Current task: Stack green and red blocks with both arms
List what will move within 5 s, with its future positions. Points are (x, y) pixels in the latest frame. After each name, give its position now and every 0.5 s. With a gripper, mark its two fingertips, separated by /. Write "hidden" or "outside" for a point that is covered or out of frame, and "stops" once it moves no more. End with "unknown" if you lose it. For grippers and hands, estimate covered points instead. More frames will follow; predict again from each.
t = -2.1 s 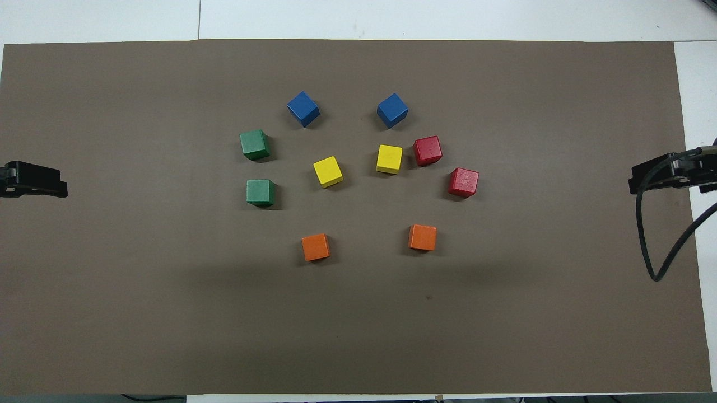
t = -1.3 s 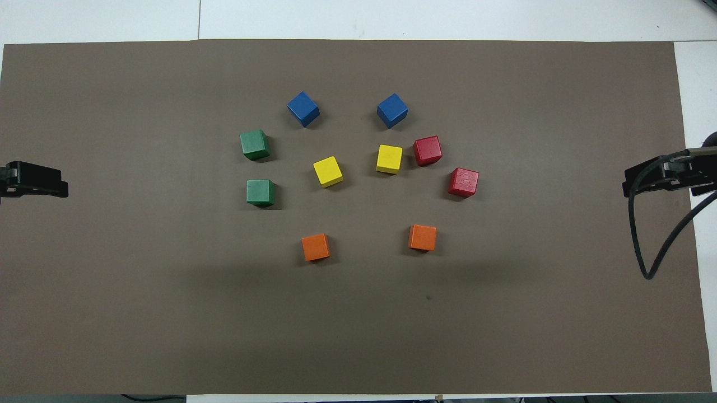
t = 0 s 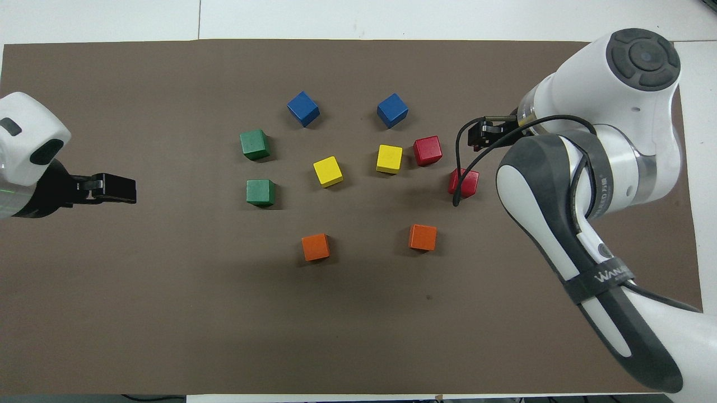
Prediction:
green block: (260, 193) (260, 193) (260, 193) (260, 193) (260, 193) (260, 193) (260, 193) (253, 191) (177, 181) (101, 189) (80, 202)
red block: (464, 182) (464, 182) hidden hidden (464, 182) (464, 182) (464, 182) (464, 182) (469, 181) (547, 170) (584, 166)
robot's left gripper: (129, 195)/(69, 200) (163, 205)/(107, 211) (228, 209)/(180, 211) (261, 194)/(218, 196) (276, 188)/(237, 191) (283, 187)/(245, 189) (279, 190)/(251, 191) (269, 185)/(246, 186) (198, 173)/(174, 176) (107, 187)/(82, 187) (96, 203)/(72, 203)
robot's right gripper: (521, 148)/(477, 145) (496, 148)/(456, 142) (478, 152)/(441, 145) (481, 155)/(444, 147) (486, 162)/(451, 154) (489, 170)/(454, 162) (488, 176)/(453, 167) (485, 179)/(451, 170) (479, 179)/(457, 174) (580, 158)/(557, 157) (599, 157)/(576, 158)

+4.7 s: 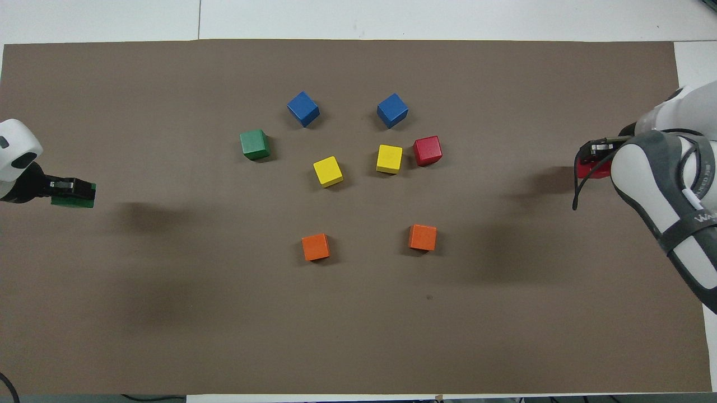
green block: (73, 195) (85, 207) (90, 218) stops
red block: (594, 166) (576, 166) (569, 167) (571, 170) (572, 171) (572, 171) (572, 171) (572, 171) (572, 171) (572, 171) hidden
robot's left gripper: (84, 196)/(60, 195) (102, 208)/(78, 207) (103, 216)/(80, 217) (104, 217)/(82, 218) (106, 217)/(84, 218) (108, 217)/(82, 218) (95, 189)/(53, 189) (135, 142)/(89, 144) (226, 127)/(183, 134) (266, 129)/(226, 134) (269, 133)/(231, 140)
robot's right gripper: (610, 159)/(587, 159) (589, 156)/(566, 158) (580, 156)/(557, 159) (583, 159)/(560, 163) (583, 163)/(560, 166) (583, 163)/(561, 166) (588, 163)/(557, 168) (603, 157)/(564, 163) (607, 130)/(561, 144) (597, 136)/(552, 150) (551, 126)/(503, 133)

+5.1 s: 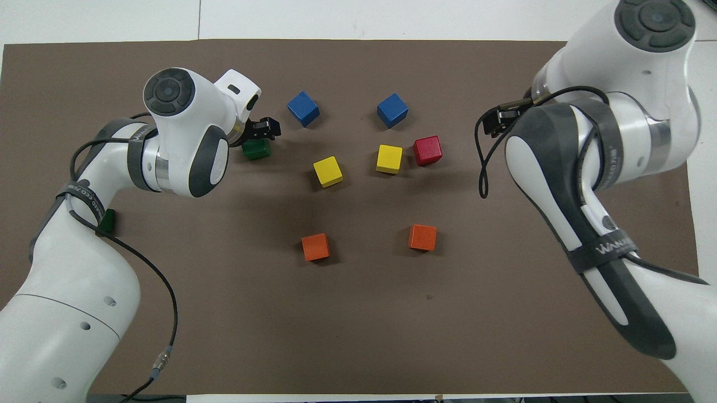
green block: (254, 144) (254, 144) (250, 144) (197, 142) (119, 154) (70, 183) (64, 200) (69, 210) (73, 215) stops
red block: (427, 150) (427, 150) (427, 150) hidden hidden hidden hidden hidden (565, 160) (576, 176) (609, 167)
robot's left gripper: (270, 134)/(233, 141) (274, 138)/(240, 145) (261, 139)/(240, 141) (208, 127)/(184, 132) (129, 147)/(102, 149) (80, 181)/(55, 181) (80, 197)/(56, 197) (83, 206)/(59, 206) (87, 211)/(63, 210) stops
robot's right gripper: (542, 124)/(494, 131) (481, 112)/(435, 117) (474, 115)/(429, 120) (457, 121)/(415, 125) (449, 133)/(410, 139) (448, 138)/(409, 144) (446, 143)/(410, 148) (454, 148)/(432, 152) (558, 142)/(530, 144) (591, 174)/(564, 176) (618, 167)/(594, 171)

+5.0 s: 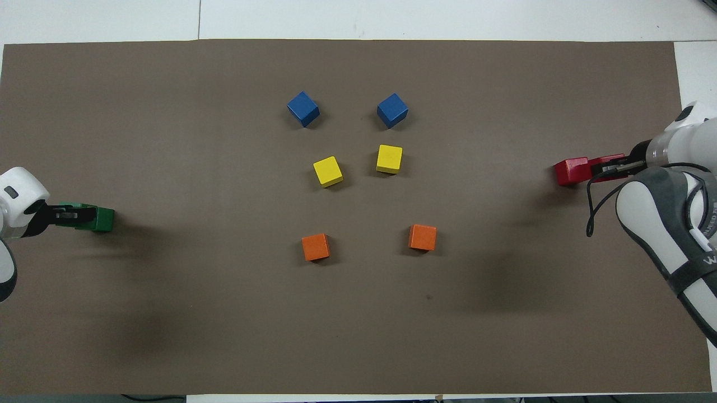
red block: (609, 167) (604, 164) (597, 163) (593, 164) (589, 165) (588, 165) stops
robot's left gripper: (90, 211)/(61, 210) (93, 210)/(51, 209) (64, 190)/(17, 188) (49, 173)/outside (61, 164)/(8, 170) (54, 175)/outside (45, 179)/outside (51, 178)/outside (57, 177)/outside stops
robot's right gripper: (618, 167)/(594, 171) (613, 164)/(588, 169) (607, 163)/(582, 167) (607, 161)/(582, 164) (602, 162)/(578, 165) (602, 160)/(578, 164) (599, 160)/(575, 164) (597, 162)/(573, 165) (596, 162)/(573, 166) (595, 161)/(572, 165) (605, 162)/(564, 167)

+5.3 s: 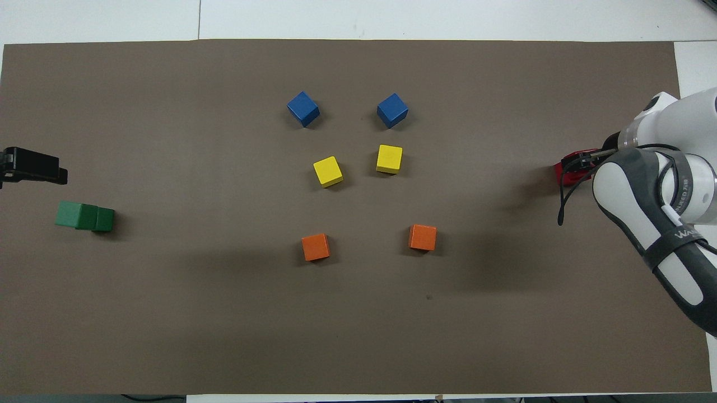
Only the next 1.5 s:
robot's right gripper: (605, 162)/(565, 167) (621, 162)/(578, 168) (662, 182)/(609, 190) (679, 194)/(621, 203)

